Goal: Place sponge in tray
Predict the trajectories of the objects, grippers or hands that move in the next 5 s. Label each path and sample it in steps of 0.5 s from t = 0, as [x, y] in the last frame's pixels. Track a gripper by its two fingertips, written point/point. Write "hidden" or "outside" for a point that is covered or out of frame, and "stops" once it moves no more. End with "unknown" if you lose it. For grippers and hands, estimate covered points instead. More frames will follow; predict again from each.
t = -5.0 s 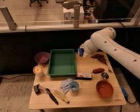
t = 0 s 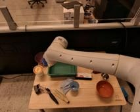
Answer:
blue sponge: [45, 62] [44, 63] [42, 63] [41, 64] [40, 64] [41, 64] [45, 63] [50, 62] [54, 62] [56, 64] [58, 66]
robot's right gripper: [49, 64]/[47, 60] [46, 64]/[45, 62] [45, 64]/[44, 63] [43, 65]/[42, 63] [42, 65]/[41, 64] [41, 65]/[40, 64] [46, 63]/[45, 62] [52, 62]/[52, 61] [56, 62]/[56, 62] [58, 65]/[58, 64] [60, 66]/[59, 65]

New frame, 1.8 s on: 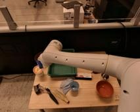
blue sponge: [40, 64] [39, 64] [44, 63] [48, 62] [52, 62] [56, 63] [57, 65] [59, 66] [60, 67] [60, 69] [59, 70]
robot's right gripper: [42, 65]/[41, 64] [42, 65]/[41, 63] [43, 64]/[42, 63] [49, 62]/[49, 61] [55, 62]/[54, 61] [58, 64]/[57, 63] [59, 66]/[59, 65] [61, 68]/[60, 64] [63, 71]/[60, 60] [64, 72]/[60, 59] [64, 71]/[60, 58]

